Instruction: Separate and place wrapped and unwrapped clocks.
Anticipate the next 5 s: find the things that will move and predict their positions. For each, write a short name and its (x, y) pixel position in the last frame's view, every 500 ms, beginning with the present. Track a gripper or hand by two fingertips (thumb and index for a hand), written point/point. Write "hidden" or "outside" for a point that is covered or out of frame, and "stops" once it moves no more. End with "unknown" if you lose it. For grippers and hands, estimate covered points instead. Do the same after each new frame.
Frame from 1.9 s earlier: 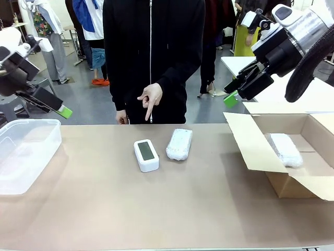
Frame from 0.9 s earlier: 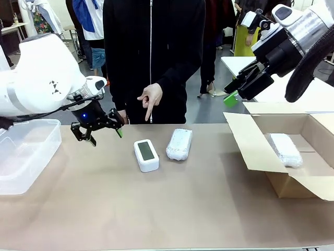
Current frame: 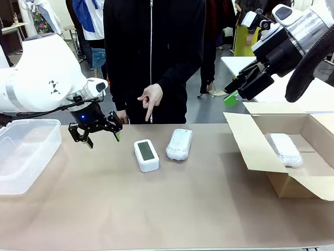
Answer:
white digital clock: (146, 155) (146, 155) (146, 155) (146, 155) (146, 155) (146, 155) (146, 156) (147, 156) (146, 155) (142, 136) (135, 105)
hand on the right: (138, 99)/(146, 121) (138, 99)/(147, 121) (139, 100)/(147, 121) (139, 100)/(147, 122) (140, 101)/(148, 122) (141, 101)/(148, 122) (141, 101)/(149, 123) (142, 101)/(149, 123) (142, 99)/(148, 117) (168, 59)/(169, 67) (187, 119)/(191, 123)
robot's left gripper: (119, 140)/(95, 146) (144, 145)/(119, 152) (151, 146)/(127, 154) (156, 147)/(133, 154) (159, 148)/(137, 155) (157, 151)/(135, 158) (158, 155)/(136, 161) (155, 156)/(140, 160) (156, 155)/(139, 160) (153, 135)/(134, 140) (148, 99)/(125, 104)

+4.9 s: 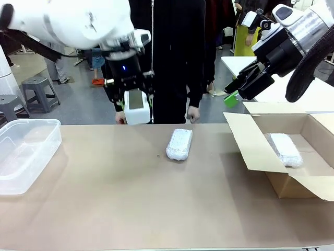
white digital clock: (137, 107) (128, 100) (130, 98) (130, 98) (130, 98) (88, 90) (19, 88) (7, 117) (6, 126) (6, 140) (10, 151)
robot's left gripper: (150, 106)/(128, 110) (142, 99)/(119, 104) (145, 96)/(122, 102) (145, 96)/(122, 101) (145, 96)/(122, 102) (98, 79)/(74, 83) (34, 88)/(9, 89) (18, 121)/outside (18, 121)/outside (9, 140)/outside (20, 153)/(1, 154)

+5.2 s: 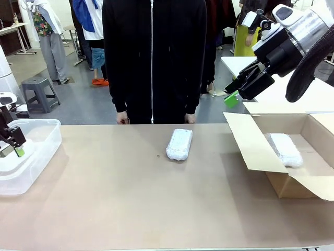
white digital clock: (11, 156) (13, 159) (14, 163) stops
robot's left gripper: (22, 155)/(2, 156) (22, 155)/outside (22, 152)/outside (8, 128)/outside outside outside (1, 105)/outside outside outside outside (42, 94)/(25, 97)

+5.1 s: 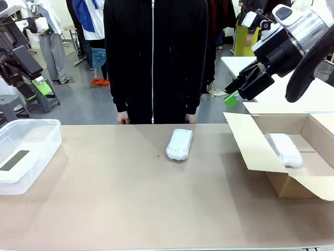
hand on the left: (129, 123)/(125, 125) (129, 123)/(125, 125) (129, 123)/(125, 125) (129, 123)/(125, 125) (128, 124)/(124, 126) (127, 124)/(124, 126) (134, 100)/(132, 103) (154, 78)/(154, 87) (169, 101)/(169, 115) stops
hand on the right: (186, 121)/(189, 124) (186, 121)/(189, 124) (186, 121)/(189, 124) (186, 121)/(189, 124) (185, 121)/(188, 124) (185, 121)/(188, 124) (186, 121)/(189, 124) (188, 120)/(191, 123) (191, 120)/(193, 123) stops
robot's left gripper: (47, 95)/(33, 98) (43, 108)/(39, 107) (55, 109)/(47, 105) (56, 106)/(46, 100) (48, 101)/(40, 94) (50, 104)/(42, 98) (48, 101)/(40, 95) stops
robot's right gripper: (227, 92)/(226, 104) (227, 92)/(226, 104) (227, 92)/(226, 104) (227, 92)/(226, 104) (227, 92)/(226, 104) (227, 92)/(226, 104) (227, 92)/(226, 104) (227, 92)/(226, 104) (227, 92)/(226, 104) (227, 92)/(226, 104) (221, 88)/(216, 94)

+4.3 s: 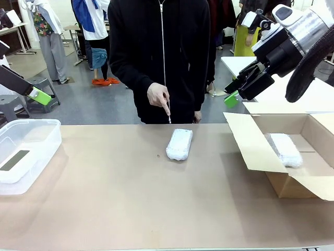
hand on the left: (169, 101)/(170, 116) (167, 101)/(168, 115) (166, 100)/(167, 114) (165, 99)/(165, 113) (163, 98)/(164, 112) (162, 97)/(163, 111) stops
hand on the right: (194, 121)/(196, 123) (192, 121)/(195, 123) (191, 121)/(194, 123) (190, 121)/(193, 123) (189, 121)/(192, 123) stops
robot's right gripper: (227, 92)/(226, 104) (227, 92)/(225, 103) (220, 87)/(215, 92) (220, 87)/(215, 92) (217, 86)/(210, 89) (211, 86)/(196, 87) (209, 107)/(183, 111) (209, 117)/(184, 117) (208, 122)/(183, 122) (197, 130)/(174, 129) (195, 135)/(173, 133)

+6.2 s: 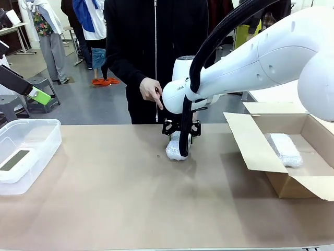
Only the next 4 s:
bubble-wrapped clock: (180, 144) (179, 136) (179, 128) (179, 119) (179, 110) (178, 110) (177, 109) (179, 106) (181, 103)
hand on the left: (162, 96)/(162, 109) (153, 101)/(152, 111) (145, 106)/(141, 112) (137, 111)/(131, 114) (132, 122)/(128, 124) stops
robot's right gripper: (191, 143)/(170, 142) (189, 145)/(172, 144) (189, 144)/(172, 143) (188, 118)/(169, 118) (186, 103)/(162, 106) stops

